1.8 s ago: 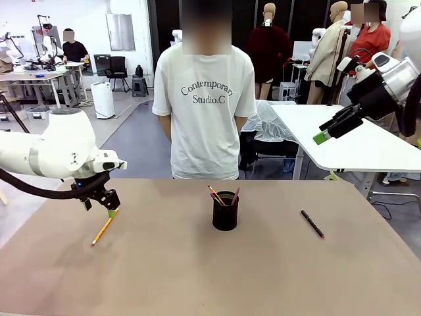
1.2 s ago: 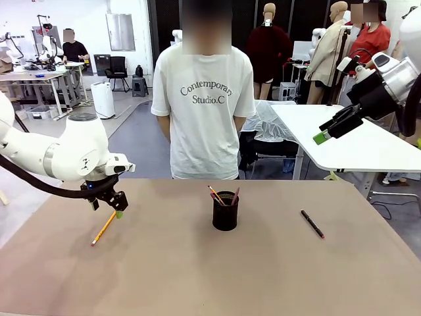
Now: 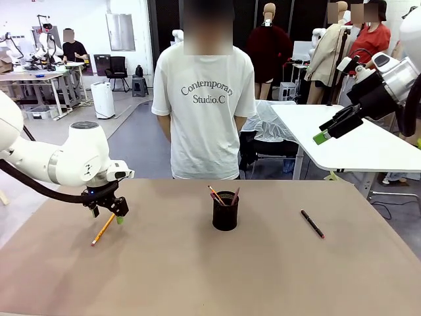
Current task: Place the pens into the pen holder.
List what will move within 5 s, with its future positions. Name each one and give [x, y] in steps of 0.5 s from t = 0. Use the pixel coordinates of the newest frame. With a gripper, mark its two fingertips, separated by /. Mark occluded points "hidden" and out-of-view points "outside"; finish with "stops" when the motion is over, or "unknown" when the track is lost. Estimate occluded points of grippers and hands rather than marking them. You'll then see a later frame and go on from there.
yellow pencil: [105, 227] [105, 227] [105, 227] [105, 228] [110, 222] [123, 207] [137, 193] [139, 185] [140, 176] [142, 167] [144, 157]
robot's left gripper: [120, 224]/[98, 217] [122, 221]/[100, 216] [120, 222]/[105, 219] [115, 220]/[112, 219] [116, 220]/[114, 219] [136, 202]/[135, 202] [144, 184]/[144, 183] [145, 164]/[145, 164] [144, 165]/[144, 164] [145, 164]/[145, 163] [147, 143]/[147, 142]

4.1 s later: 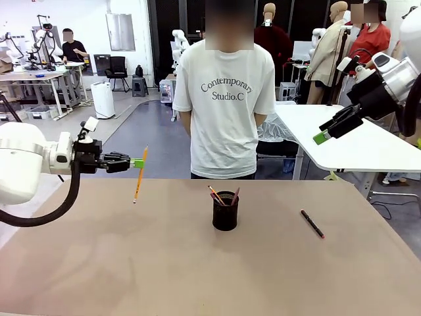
yellow pencil: [141, 174] [143, 165] [145, 155] [147, 145] [151, 148] [154, 150] [174, 151] [195, 150] [217, 154] [229, 169] [223, 190]
robot's left gripper: [144, 165]/[144, 164] [145, 162]/[145, 161] [147, 140]/[147, 139] [148, 138]/[148, 136] [148, 138]/[148, 137] [151, 140]/[151, 139] [175, 144]/[175, 143] [198, 142]/[198, 141] [219, 145]/[219, 144] [230, 162]/[230, 160] [230, 171]/[231, 167]

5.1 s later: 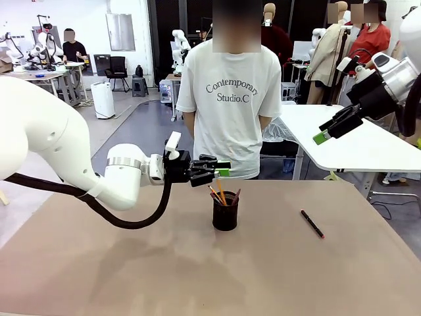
robot's left gripper: [230, 172]/[231, 165] [226, 177]/[229, 161] [224, 178]/[228, 160] [220, 177]/[225, 159] [187, 167]/[193, 148] [154, 153]/[156, 136] [149, 152]/[149, 135] [149, 151]/[149, 135] [149, 151]/[149, 135] [141, 159]/[143, 141] [128, 164]/[133, 145]

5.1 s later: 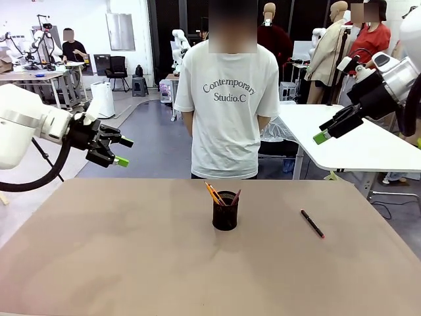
robot's right gripper: [322, 131]/[316, 140] [316, 142]/[309, 153] [325, 158]/[316, 173] [336, 184]/[325, 199] [333, 182]/[322, 196] [328, 186]/[315, 201] [321, 203]/[302, 212] [318, 203]/[296, 209] [317, 204]/[296, 210] [319, 212]/[297, 216] [318, 214]/[296, 217]

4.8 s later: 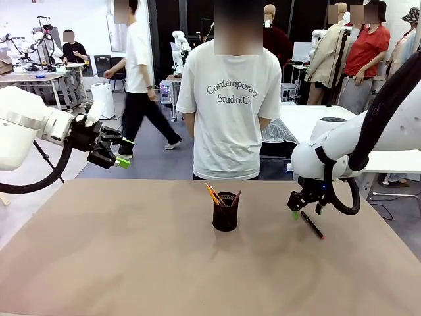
black pen with red ends: [312, 224] [311, 223] [309, 223] [308, 222] [297, 193] [287, 164] [286, 151] [287, 149] [286, 149] [265, 156] [239, 165]
robot's right gripper: [319, 213]/[296, 216] [316, 215]/[297, 218] [309, 215]/[302, 216] [301, 213]/[298, 213] [286, 184]/[284, 183] [280, 148]/[280, 148] [283, 132]/[283, 133] [284, 134]/[285, 134] [284, 134]/[284, 134] [262, 130]/[262, 131] [232, 144]/[233, 146]

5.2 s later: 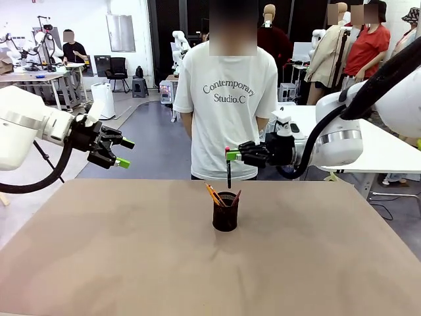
black pen with red ends: [228, 168] [226, 177] [226, 184] [225, 193] [222, 206] stops
robot's right gripper: [226, 153]/[227, 155] [222, 166]/[222, 168] [222, 169]/[222, 171] [227, 172]/[227, 174] [228, 170]/[229, 178] [232, 166]/[235, 180] [232, 167]/[236, 181] [234, 170]/[239, 184] [261, 163]/[269, 178] [286, 154]/[292, 168] [304, 149]/[311, 161]

